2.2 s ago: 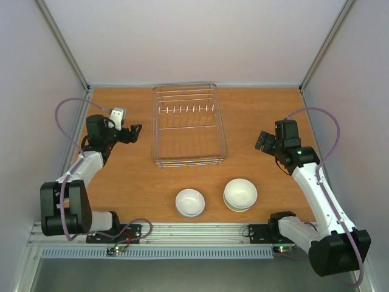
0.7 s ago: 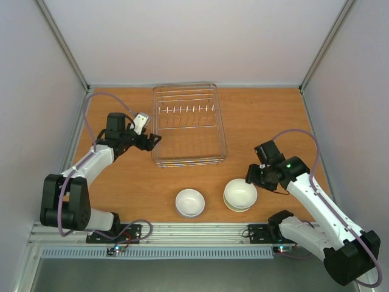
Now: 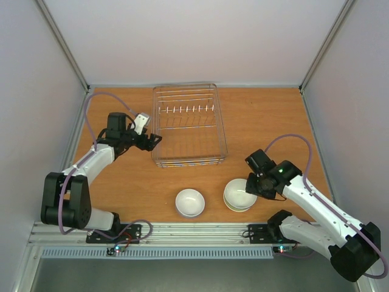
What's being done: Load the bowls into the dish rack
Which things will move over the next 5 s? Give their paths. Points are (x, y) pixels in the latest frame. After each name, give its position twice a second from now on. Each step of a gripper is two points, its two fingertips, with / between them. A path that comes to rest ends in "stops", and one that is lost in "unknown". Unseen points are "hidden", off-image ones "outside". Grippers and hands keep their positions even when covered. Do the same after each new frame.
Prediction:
white bowl: (241, 193) (242, 189) (243, 182) (225, 158) (208, 138) (196, 139) (190, 143) (190, 149) (185, 139) (187, 135) (187, 133)
robot's left gripper: (149, 129)/(163, 137) (150, 129)/(163, 138) (153, 126)/(166, 135) (177, 117)/(187, 129) (181, 127)/(191, 137) (181, 129)/(192, 138) (187, 137)/(188, 137) (188, 143)/(189, 144) (184, 134)/(184, 134) (186, 130)/(186, 130) (186, 130)/(187, 130)
robot's right gripper: (248, 183)/(257, 186) (253, 185)/(254, 186) (257, 181)/(257, 181) (238, 147)/(238, 147) (221, 132)/(221, 132) (208, 129)/(208, 129) (202, 130)/(202, 130) (198, 130)/(222, 127) (197, 133)/(216, 133) (188, 136)/(203, 137) (185, 135)/(198, 135)

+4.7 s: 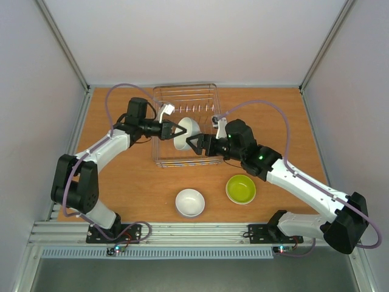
white bowl: (187, 134) (187, 132) (187, 131) (197, 127) (207, 123) hidden hidden hidden hidden (201, 111) (201, 111)
robot's left gripper: (187, 130)/(187, 130) (186, 130)/(187, 130) (187, 129)/(187, 129) (185, 122)/(188, 125) (168, 115)/(179, 121) (163, 114)/(174, 121) (163, 114)/(175, 121) stops
robot's right gripper: (187, 135)/(200, 135) (185, 134)/(198, 135) (185, 133)/(198, 133) (190, 127)/(206, 125) (197, 116)/(215, 112) (200, 107)/(216, 101) (202, 105)/(217, 99) (198, 106)/(212, 99) (196, 107)/(210, 99) (190, 112)/(206, 104) (198, 117)/(216, 110)

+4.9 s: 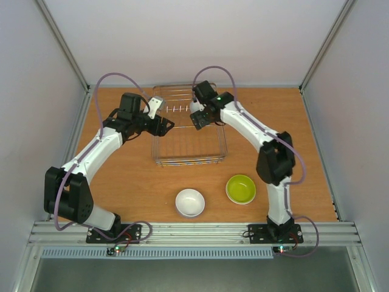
green bowl: (241, 189) (241, 189) (241, 189) (241, 189) (241, 188) (240, 187) (238, 180) (232, 165) (223, 150) (210, 138) (203, 136)
robot's left gripper: (163, 117)/(175, 124) (166, 119)/(177, 125) (168, 121)/(178, 127) (168, 121)/(179, 126) (169, 121)/(179, 127) (170, 122)/(180, 128) (170, 123)/(180, 128) (174, 123)/(184, 128) (194, 128)/(202, 138) (196, 132)/(204, 141) (197, 134)/(203, 141)
robot's right gripper: (195, 117)/(213, 109) (228, 135)/(235, 134) (247, 168)/(254, 168) (248, 177)/(255, 178) (249, 184)/(255, 184) (251, 185)/(252, 185) (253, 181)/(253, 181) (253, 169)/(253, 169) (235, 142)/(235, 142) (221, 127)/(221, 127) (215, 127)/(215, 127)

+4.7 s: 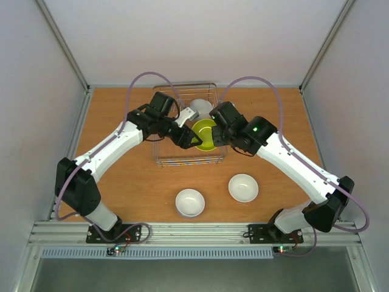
green bowl: (207, 134) (201, 137) (198, 139) (197, 142) (197, 142) (199, 135) (199, 127) (187, 110) hidden hidden hidden
robot's left gripper: (195, 133)/(203, 142) (196, 135)/(199, 137) (199, 138)/(200, 140) (197, 140)/(198, 141) (200, 141)/(200, 142) (200, 138)/(200, 139) (176, 119)/(186, 126) (130, 99)/(145, 105) (129, 100)/(144, 105) (131, 102)/(146, 108) (132, 103)/(147, 108)
robot's right gripper: (219, 127)/(219, 127) (213, 130)/(213, 130) (204, 135)/(218, 133) (199, 141)/(219, 137) (192, 141)/(207, 137) (195, 140)/(205, 139) (191, 123)/(204, 121) (179, 106)/(191, 102) (176, 104)/(188, 99) (173, 108)/(183, 102) (171, 108)/(181, 101)

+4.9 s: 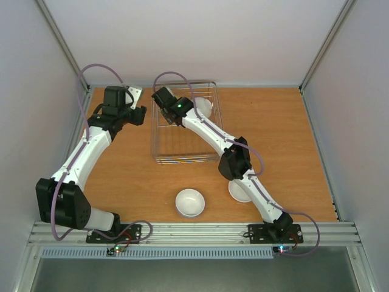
orange bowl with white inside: (243, 188) (243, 188) (243, 188) (243, 188) (243, 188) (243, 188) (243, 188) (243, 188) (243, 188) (242, 188) (234, 178)
robot's left gripper: (132, 103)/(147, 108) (133, 104)/(147, 109) (132, 104)/(147, 109) (133, 104)/(147, 109) (133, 104)/(147, 109) (133, 104)/(147, 110) (146, 114)/(158, 118) (167, 121)/(177, 127) (170, 123)/(180, 129) (171, 124)/(181, 130) (176, 125)/(186, 132)
robot's right gripper: (171, 107)/(182, 101) (174, 107)/(184, 101) (174, 106)/(184, 101) (172, 108)/(182, 102) (169, 111)/(185, 101) (172, 121)/(190, 109) (208, 137)/(226, 133) (248, 171)/(261, 174) (253, 187)/(263, 192) (250, 190)/(253, 192) (256, 175)/(257, 175)

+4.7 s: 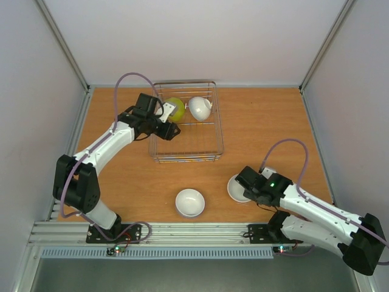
orange bowl with white inside: (242, 188) (227, 169) (212, 150) (197, 134) (196, 139) (194, 139) (193, 139) (192, 138) (192, 138) (200, 135) (203, 132)
robot's left gripper: (172, 125)/(182, 131) (181, 127)/(190, 135) (190, 131)/(197, 139) (191, 133)/(193, 135) (192, 135)/(193, 135) (193, 136)/(193, 137) (192, 136)/(192, 137) (192, 135)/(192, 136) (191, 135)/(191, 136) (190, 133)/(193, 137) (163, 113)/(173, 118)
robot's right gripper: (253, 187)/(254, 187) (251, 158)/(251, 158) (220, 131)/(221, 131) (210, 126)/(211, 126) (201, 129)/(212, 129) (196, 130)/(208, 127) (199, 134)/(211, 131) (196, 136)/(207, 133) (194, 137)/(203, 135) (196, 136)/(208, 134) (194, 129)/(209, 125)

